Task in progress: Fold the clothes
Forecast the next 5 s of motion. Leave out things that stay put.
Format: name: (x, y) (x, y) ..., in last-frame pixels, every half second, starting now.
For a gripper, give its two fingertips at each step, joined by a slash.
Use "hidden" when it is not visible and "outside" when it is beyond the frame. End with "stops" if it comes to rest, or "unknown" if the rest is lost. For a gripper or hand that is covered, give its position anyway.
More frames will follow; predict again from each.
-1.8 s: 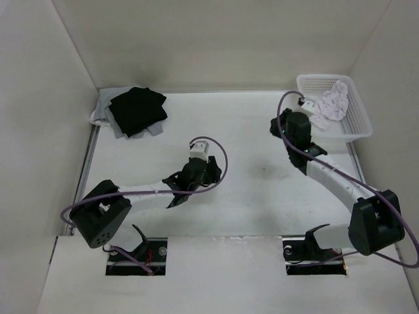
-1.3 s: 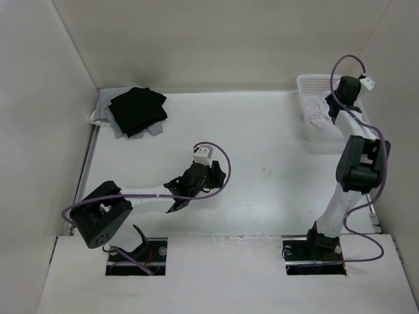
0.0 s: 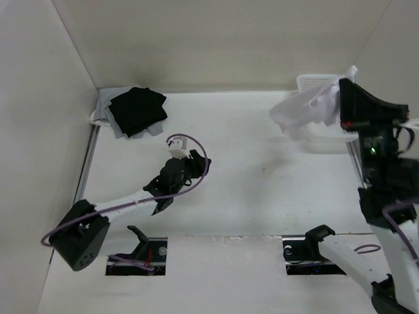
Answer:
white tank top: (309, 109) (252, 183) (218, 184) (216, 178) stops
robot's left gripper: (200, 160)/(209, 159) (175, 152)/(184, 149) (177, 163)/(186, 160) (182, 198)/(189, 198) (183, 217)/(191, 217) (186, 220)/(192, 220) (185, 214)/(187, 214) (185, 217)/(190, 216) (188, 217)/(195, 217) (188, 216)/(196, 216) (188, 219)/(194, 219)
robot's right gripper: (345, 75)/(345, 75) (240, 104)/(240, 104) (241, 109)/(246, 112) (235, 179)/(235, 179) (242, 188)/(243, 188) (241, 195)/(244, 195) (238, 215)/(239, 215) (235, 229)/(238, 227) (239, 231)/(243, 228) (239, 223)/(239, 223) (247, 211)/(247, 211)

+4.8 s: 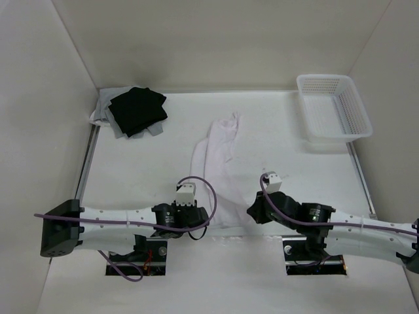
white tank top: (217, 178) (217, 178) (217, 179) (217, 179) (217, 179) (217, 179) (218, 165) (219, 152) (219, 139) (222, 68) (225, 131)
robot's left gripper: (189, 219)/(195, 219) (189, 220)/(191, 220) (186, 214)/(190, 213) (185, 218)/(189, 218) (185, 220)/(189, 220) (186, 214)/(188, 213) (147, 140)/(148, 140) (122, 104)/(124, 104) (156, 65)/(157, 64) (133, 38)/(134, 36) (162, 158)/(164, 157)
robot's right gripper: (247, 211)/(247, 211) (248, 209)/(248, 209) (250, 204)/(250, 204) (250, 205)/(250, 205) (249, 205)/(249, 205) (250, 202)/(250, 202) (286, 144)/(286, 144) (307, 114)/(307, 114) (271, 63)/(271, 63) (295, 30)/(295, 30) (267, 181)/(267, 181)

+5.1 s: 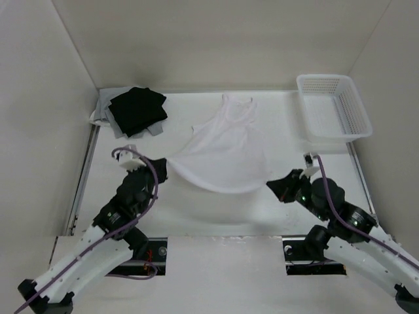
white tank top: (226, 152) (221, 175) (222, 167) (226, 149) (227, 148) (227, 148) (225, 149) (223, 151) stops
robot's left gripper: (162, 158)/(164, 157) (162, 180)/(164, 179) (183, 122)/(184, 121) (192, 106)/(197, 103) (173, 159)/(179, 154) (179, 162)/(182, 159) (177, 162)/(178, 161) (176, 167)/(177, 166) (174, 170)/(176, 169) stops
robot's right gripper: (267, 182)/(267, 182) (254, 236)/(254, 236) (274, 152)/(274, 152) (270, 123)/(273, 126) (255, 167)/(255, 167) (260, 178)/(264, 180) (257, 182)/(262, 185) (254, 184)/(256, 185) (253, 182)/(257, 184) (253, 183)/(256, 185) (255, 181)/(255, 181)

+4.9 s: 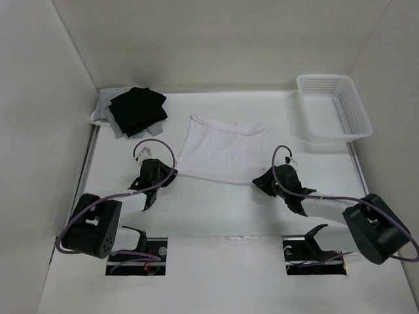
white tank top: (222, 152) (221, 152) (206, 181) (218, 186) (217, 173) (216, 175) (216, 180) (218, 185) (218, 185) (218, 185) (228, 184)
robot's left gripper: (175, 171)/(176, 170) (174, 169)/(175, 168) (145, 137)/(146, 137) (164, 142)/(166, 141) (176, 128)/(178, 127) (166, 148)/(167, 147) (165, 170)/(167, 169) (163, 186)/(167, 183) (173, 184)/(177, 181) (176, 176)/(180, 174) (181, 177)/(186, 175)
robot's right gripper: (254, 181)/(257, 183) (255, 180)/(255, 180) (269, 174)/(269, 174) (274, 155)/(274, 155) (256, 138)/(256, 138) (262, 158)/(262, 158) (259, 186)/(259, 186) (256, 202)/(260, 203) (258, 191)/(262, 194) (256, 190)/(256, 190) (267, 173)/(267, 173)

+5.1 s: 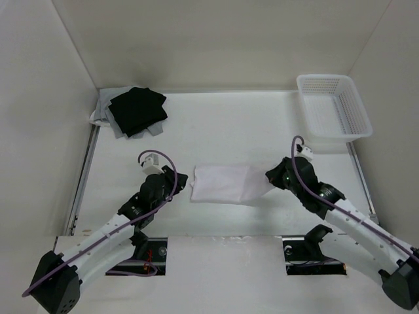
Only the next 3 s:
white tank top: (230, 184) (219, 184) (213, 183) stops
robot's left gripper: (181, 177)/(186, 175) (176, 174)/(180, 172) (169, 171)/(173, 168) (196, 180)/(200, 179) (195, 189)/(199, 188) (182, 180)/(188, 178) (168, 174)/(178, 171)
robot's right gripper: (267, 173)/(267, 173) (228, 166)/(228, 166) (195, 181)/(200, 180) (215, 177)/(215, 177) (222, 194)/(222, 194) (222, 183)/(225, 184) (270, 140)/(277, 144)

